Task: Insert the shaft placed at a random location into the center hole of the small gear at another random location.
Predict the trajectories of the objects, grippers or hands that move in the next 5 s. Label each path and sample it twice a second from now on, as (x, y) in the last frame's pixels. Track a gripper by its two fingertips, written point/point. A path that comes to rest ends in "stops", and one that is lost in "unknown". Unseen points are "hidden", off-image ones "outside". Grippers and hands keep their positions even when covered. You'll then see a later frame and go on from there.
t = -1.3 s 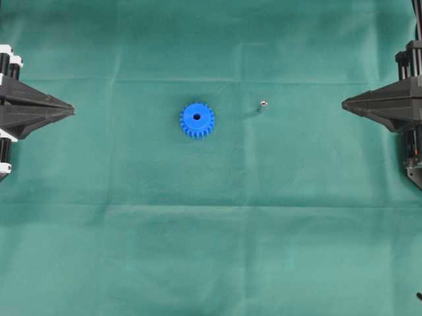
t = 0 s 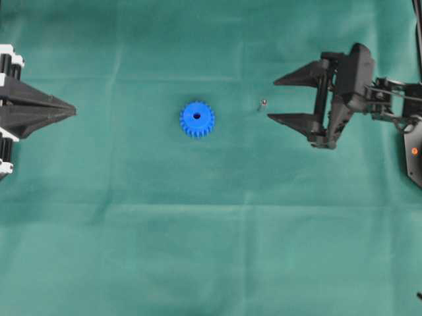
small metal shaft: (262, 107) (262, 107) (262, 107) (262, 106) (263, 100) (260, 95) (235, 98) (206, 102) (195, 104) (194, 109) (195, 113)
robot's right gripper: (266, 117)/(272, 79) (256, 116)/(265, 82) (256, 107)/(260, 92) (257, 104)/(258, 99) (258, 96)/(259, 91) (258, 92)/(260, 87) (233, 94)/(234, 89) (196, 98)/(197, 92) (189, 100)/(190, 95) (189, 108)/(189, 102) (188, 110)/(189, 105)

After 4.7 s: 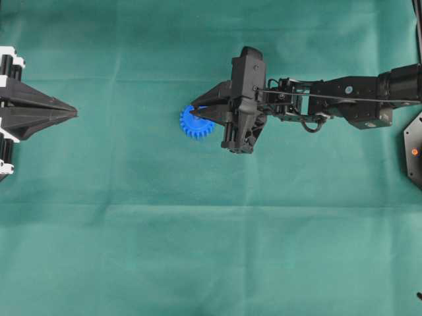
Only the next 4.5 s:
robot's right gripper: (188, 110)/(189, 104) (189, 112)/(189, 107) (189, 115)/(190, 109) (190, 116)/(191, 111) (190, 116)/(191, 111) (189, 122)/(192, 105) (187, 132)/(193, 97) (185, 126)/(190, 88) (203, 126)/(208, 88) unknown

